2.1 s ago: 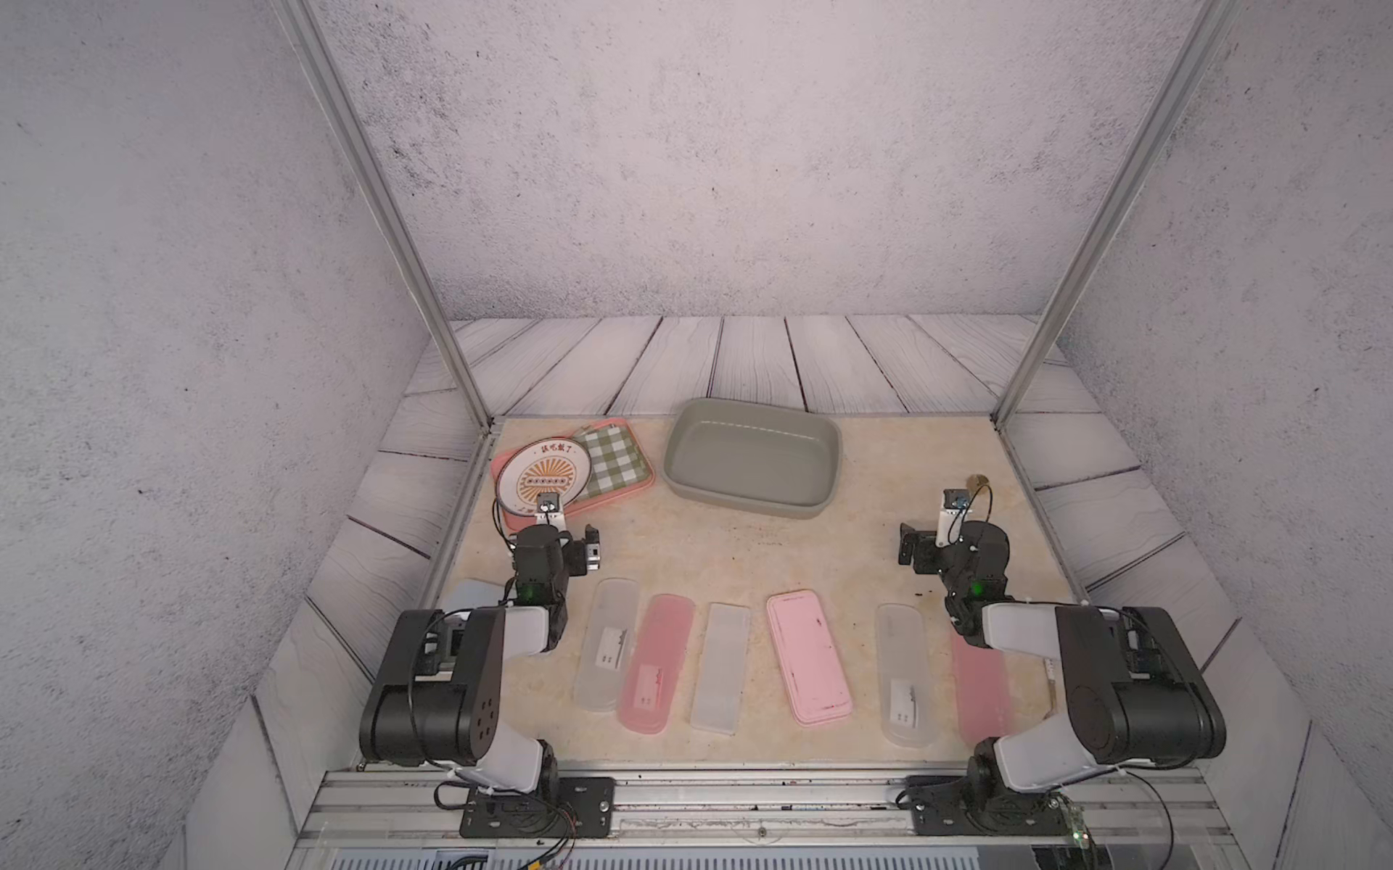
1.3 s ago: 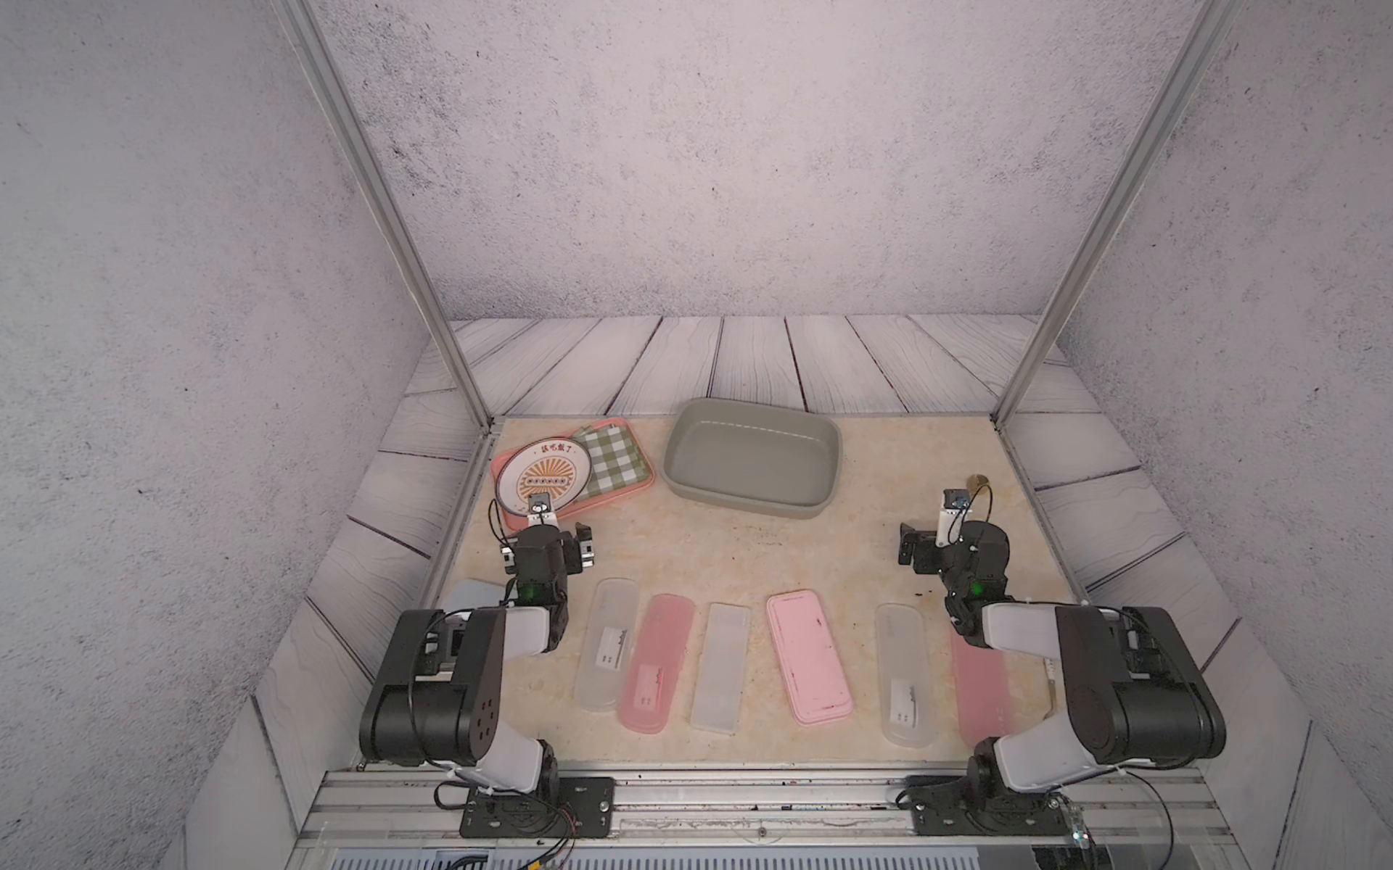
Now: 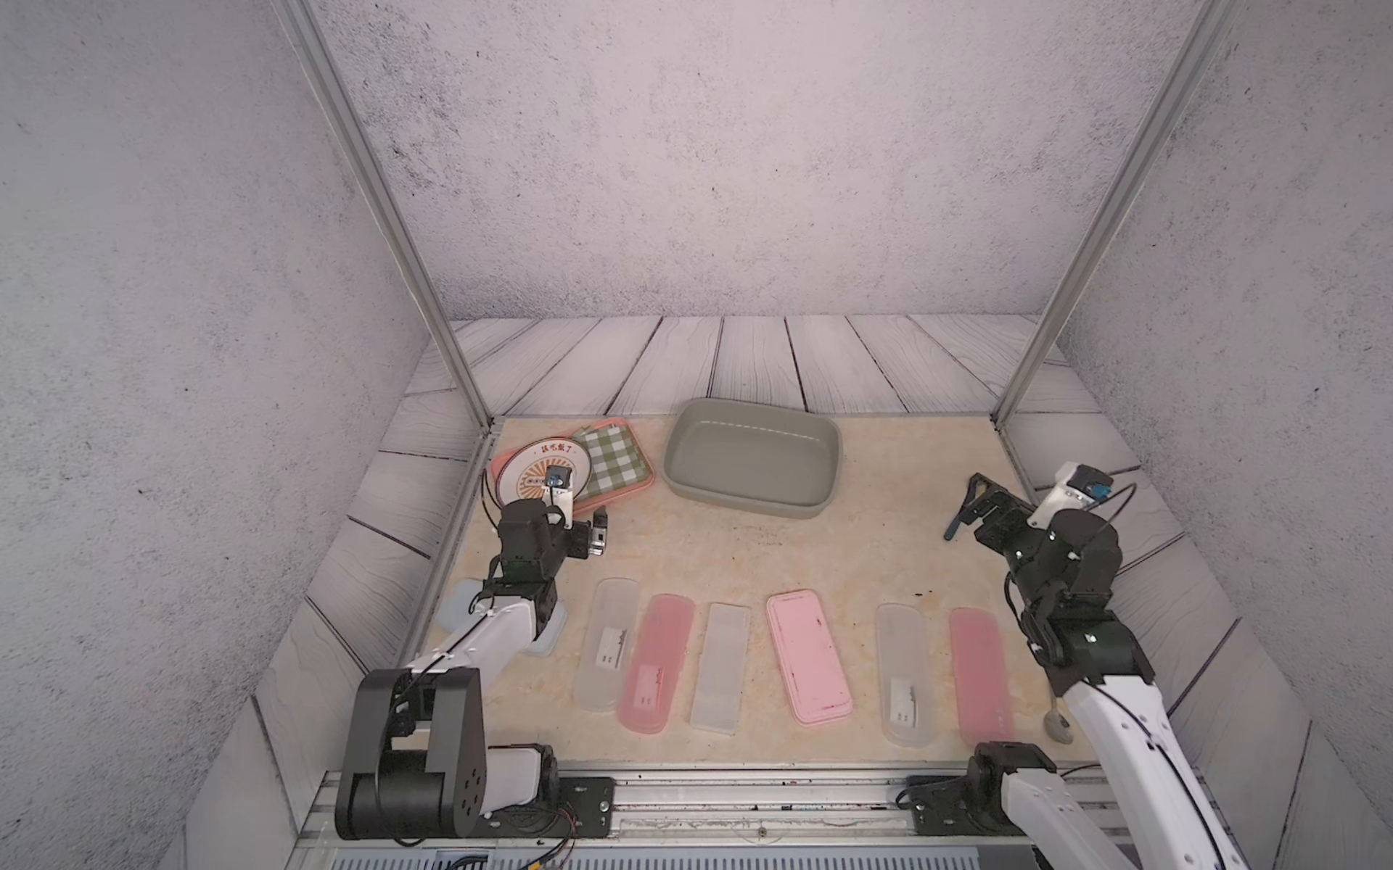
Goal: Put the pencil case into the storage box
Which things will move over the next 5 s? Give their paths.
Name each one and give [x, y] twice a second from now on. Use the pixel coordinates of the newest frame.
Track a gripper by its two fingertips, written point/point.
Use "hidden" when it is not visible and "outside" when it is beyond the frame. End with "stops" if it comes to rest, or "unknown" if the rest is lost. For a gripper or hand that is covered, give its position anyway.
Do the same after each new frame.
grey-green storage box: [751, 457] [751, 457] [751, 457] [751, 457] [751, 457] [750, 461] [748, 483] [745, 505] stops
robot's left gripper: [546, 500]/[601, 508] [543, 531]/[597, 544] [584, 531]/[631, 544] [646, 435]/[676, 433] [657, 444]/[679, 440] [669, 454]/[676, 453] [660, 487]/[664, 487] [653, 530]/[659, 528] [637, 542]/[664, 531] [587, 503]/[640, 497] [574, 560]/[630, 556]
robot's right gripper: [970, 480]/[1026, 507] [912, 581]/[963, 608] [877, 636]/[938, 650] [858, 594]/[910, 609] [835, 472]/[860, 480] [827, 487]/[837, 489] [829, 514]/[833, 515] [829, 535]/[833, 536] [826, 540]/[844, 545] [864, 525]/[900, 532] [901, 640]/[962, 663]

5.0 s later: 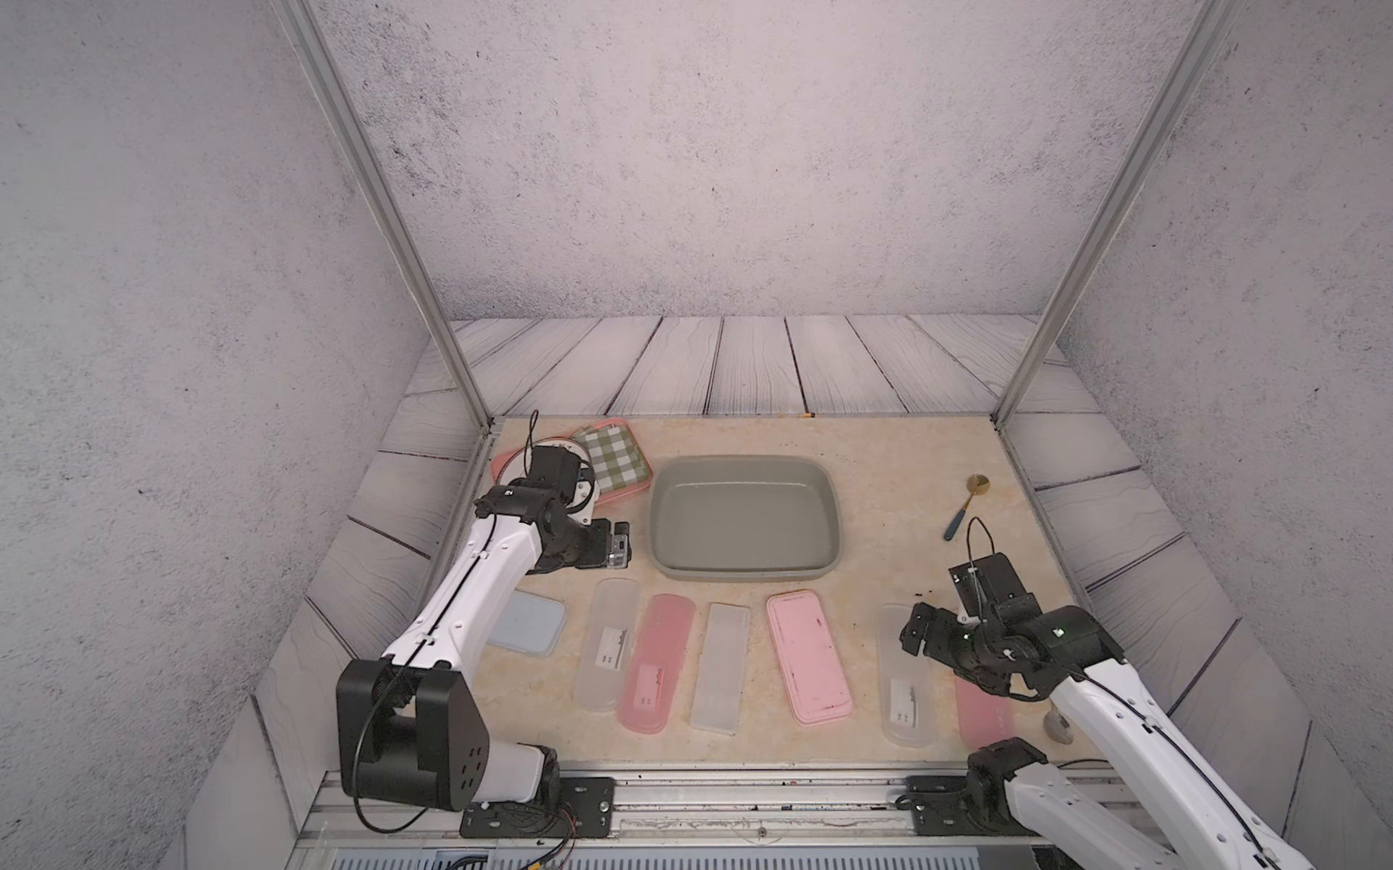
clear rounded pencil case with label: [903, 672] [903, 672] [903, 672] [903, 672] [900, 670] [899, 670] [888, 585] [818, 513] [794, 509] stops
robot's left gripper: [574, 560]/[630, 556] [614, 565]/[657, 586] [636, 572]/[666, 611] [631, 573]/[662, 612] [628, 573]/[661, 612] [626, 571]/[660, 611] [616, 567]/[654, 603] [611, 532]/[653, 565] stops
robot's right gripper: [901, 640]/[962, 663] [883, 671]/[944, 688] [880, 682]/[937, 692] [871, 675]/[928, 687] [872, 672]/[919, 684] [872, 671]/[920, 682] [877, 598]/[924, 612] [786, 507]/[829, 506] [776, 520]/[815, 516] [779, 525]/[818, 522] [776, 523]/[825, 520]

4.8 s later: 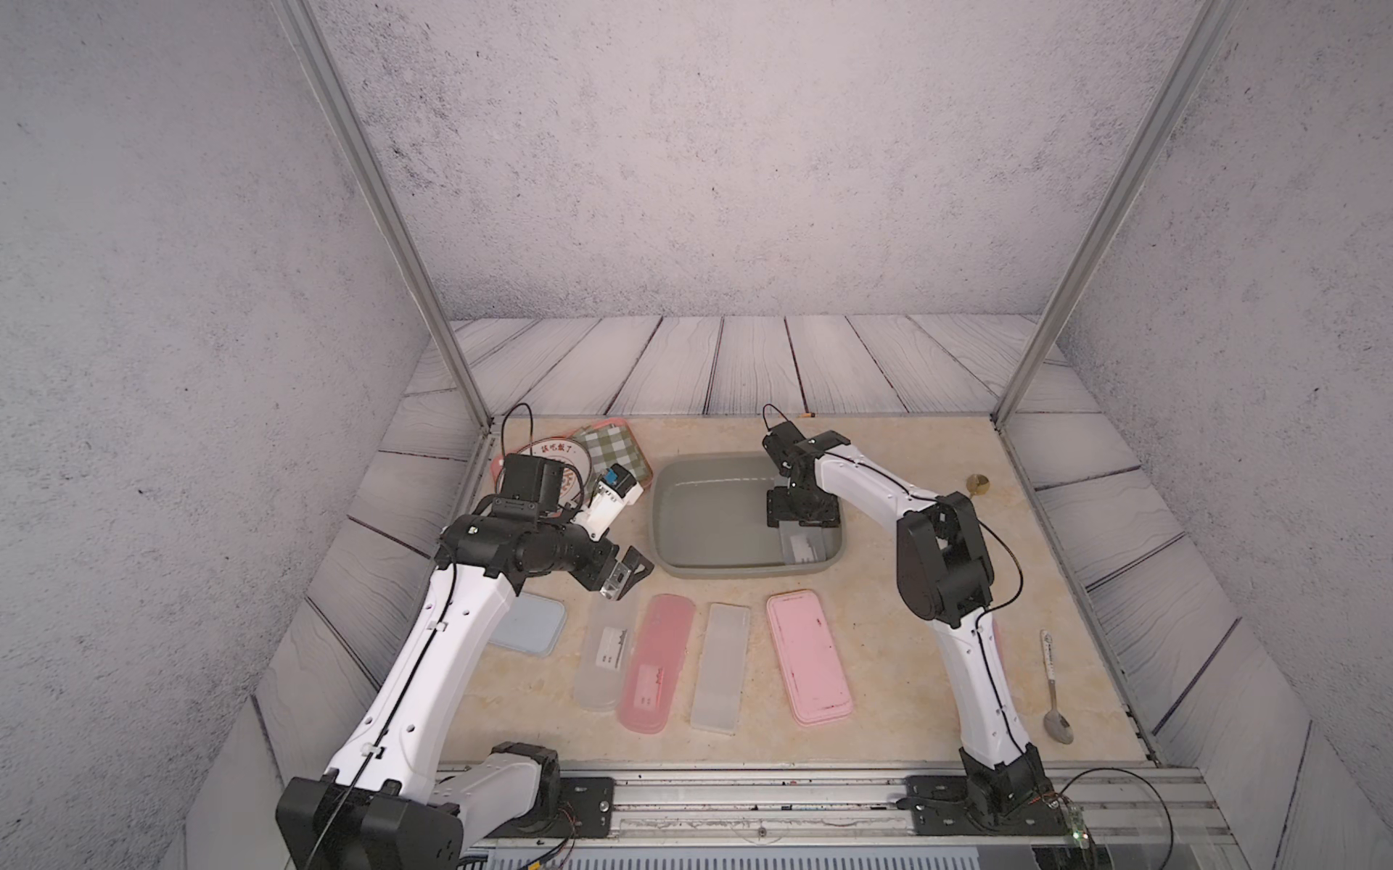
frosted rectangular pencil case: [720, 666] [720, 666] [720, 666] [720, 666] [720, 666] [720, 666] [722, 666] [719, 587] [696, 517] stops
robot's left gripper: [608, 534]/[651, 569] [597, 535]/[643, 567] [577, 542]/[632, 559] [651, 616]/[708, 624] [696, 652]/[746, 665] [714, 627]/[762, 638] [714, 635]/[753, 644] [709, 562]/[752, 567] [675, 495]/[713, 490] stops
robot's right gripper: [778, 525]/[820, 522] [784, 497]/[838, 497] [799, 596]/[854, 597] [850, 573]/[913, 582] [887, 594]/[949, 609] [896, 610]/[953, 627] [901, 612]/[957, 630] [899, 610]/[954, 629] [840, 604]/[891, 605] [832, 609]/[874, 585] [832, 614]/[874, 592]

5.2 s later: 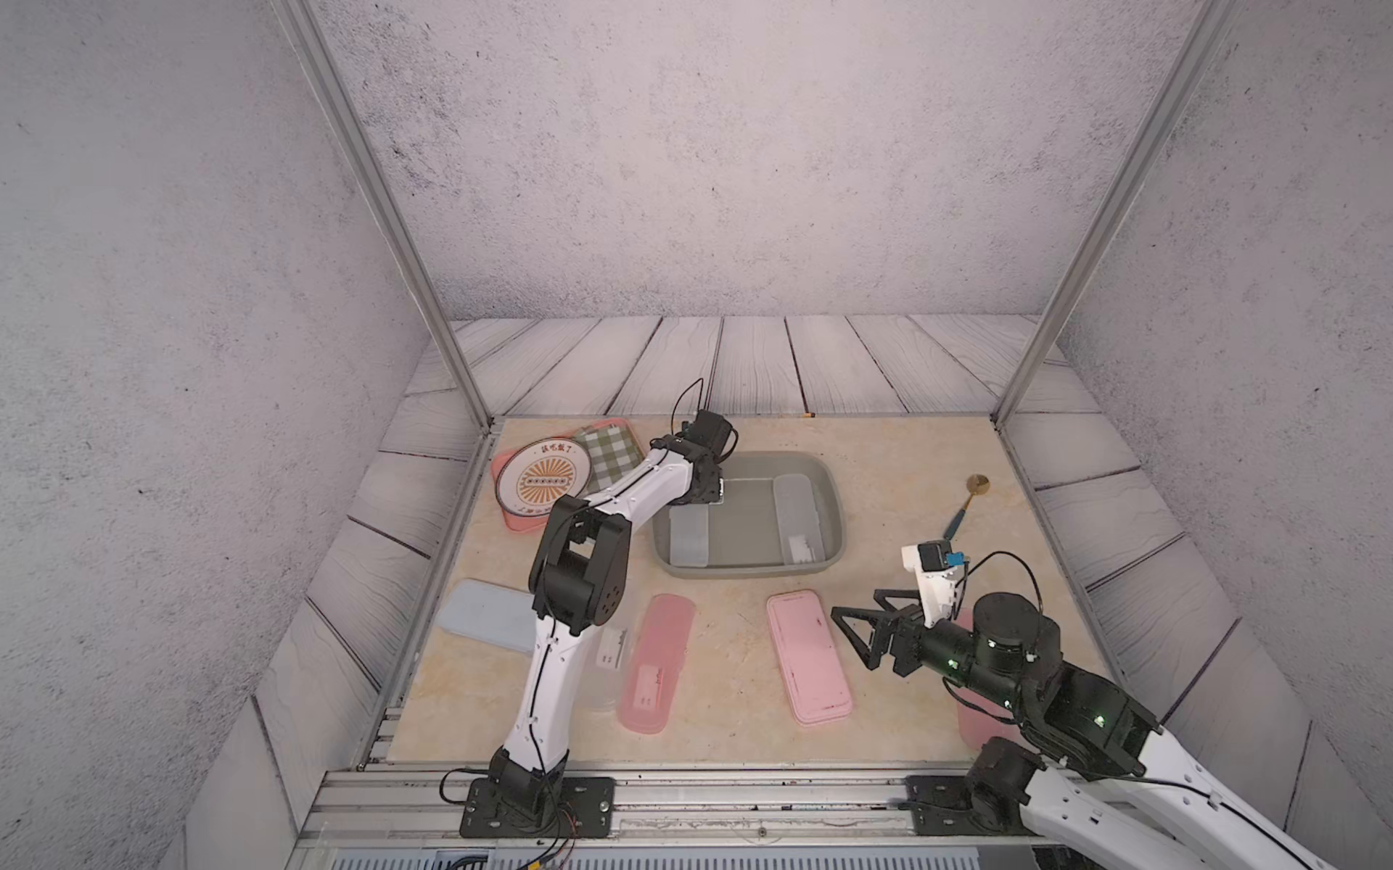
translucent pink pencil case with label: [657, 661] [657, 661] [657, 661] [657, 661] [657, 661] [659, 661] [659, 661] [660, 651] [680, 612] [740, 511] [736, 513]
robot's left gripper: [672, 492]/[707, 491] [663, 492]/[711, 491] [614, 484]/[674, 492] [613, 627]/[664, 633] [640, 635]/[693, 646] [653, 619]/[696, 627] [647, 623]/[693, 632] [647, 626]/[689, 634] [664, 566]/[709, 572] [719, 463]/[762, 462] [715, 477]/[754, 478]
robot's right gripper: [831, 614]/[873, 592] [830, 612]/[871, 591] [835, 601]/[880, 589] [827, 590]/[870, 581] [832, 589]/[870, 582] [837, 593]/[874, 586] [847, 595]/[882, 589] [863, 598]/[899, 593] [871, 600]/[908, 598] [869, 603]/[905, 602] [858, 599]/[894, 599]

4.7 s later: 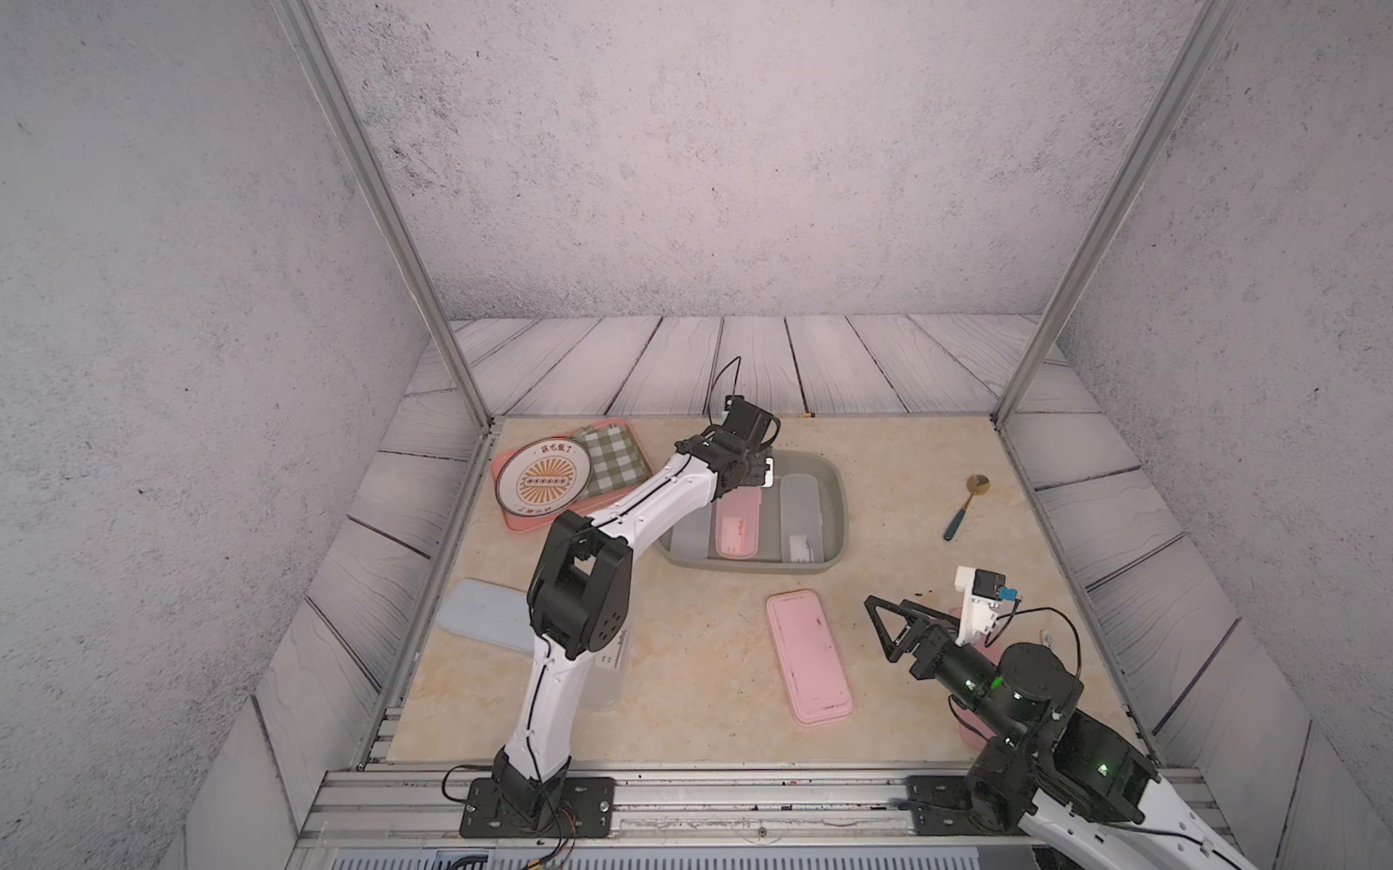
clear rounded pencil case with label: [607, 644] [607, 644] [607, 644] [607, 644] [607, 644] [607, 644] [607, 644] [610, 642] [612, 638] [614, 612] [629, 561]
robot's left gripper: [720, 463]/[761, 463] [716, 478]/[755, 480] [718, 482]/[757, 483] [711, 476]/[760, 479] [595, 474]/[654, 491] [562, 608]/[616, 608] [583, 633]/[635, 629] [590, 621]/[639, 617] [593, 618]/[638, 615] [587, 583]/[633, 577] [593, 541]/[640, 535]
robot's right gripper: [865, 602]/[901, 602] [855, 597]/[891, 598] [853, 595]/[889, 597] [853, 595]/[889, 596] [865, 591]/[906, 596] [823, 580]/[867, 582] [831, 584]/[871, 589] [842, 588]/[883, 594] [868, 582]/[911, 592] [870, 576]/[913, 587] [887, 576]/[925, 587]

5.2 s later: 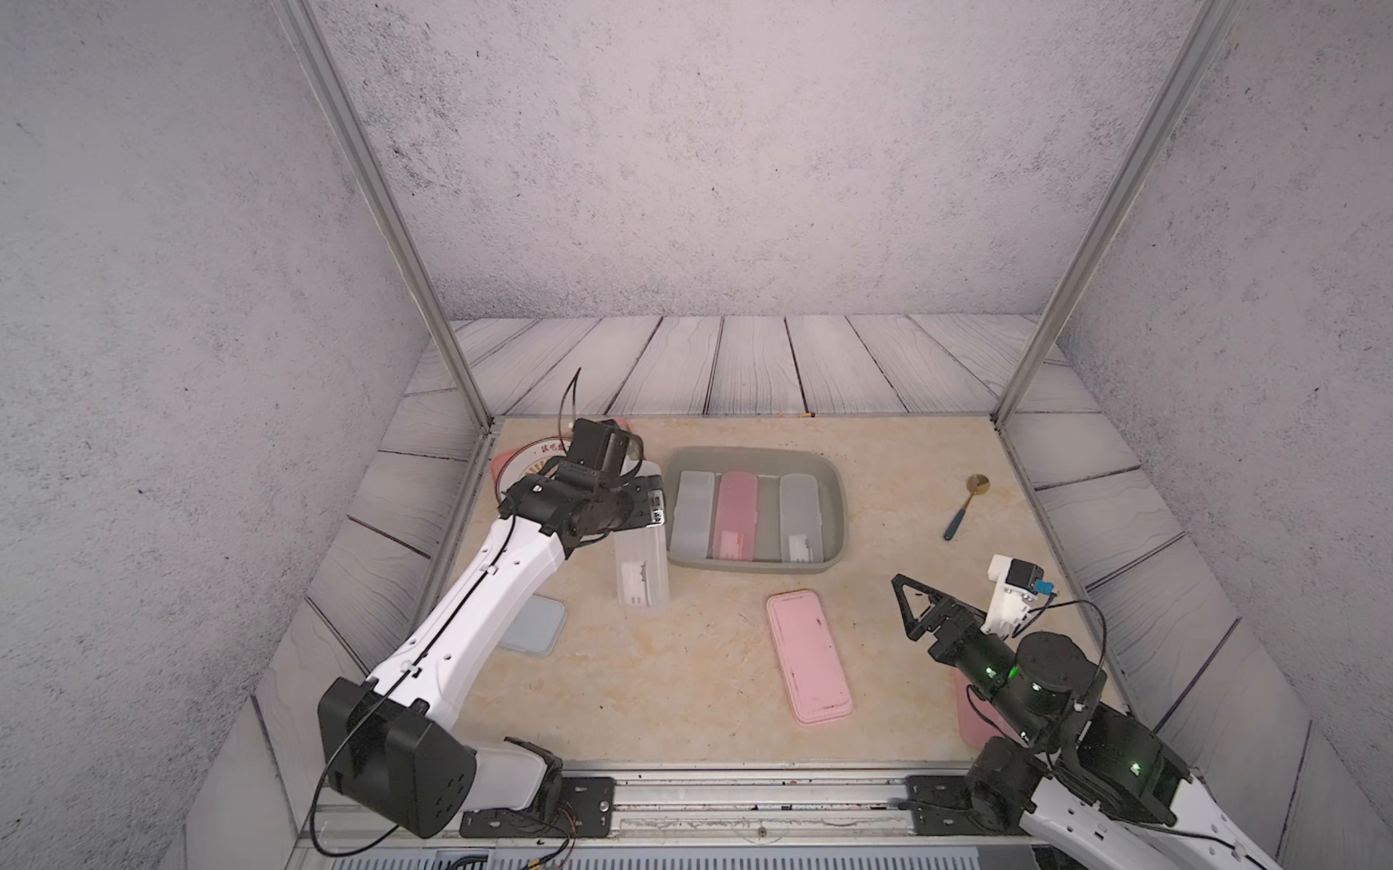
clear rounded pencil case with label: [640, 535] [762, 507] stops
robot's left gripper: [616, 509]/[663, 501] [738, 473]/[778, 466] [757, 478]/[794, 472] [747, 474]/[785, 473] [744, 486]/[787, 485] [718, 434]/[771, 433] [619, 503]/[653, 500] [636, 504]/[662, 500] stops
robot's right gripper: [892, 580]/[931, 592] [886, 586]/[926, 598] [885, 585]/[926, 599] [877, 586]/[919, 600] [870, 586]/[915, 600] [852, 572]/[895, 581] [796, 516]/[819, 520] [765, 519]/[791, 525] [746, 514]/[775, 522] [751, 519]/[782, 527] [740, 500]/[765, 501]

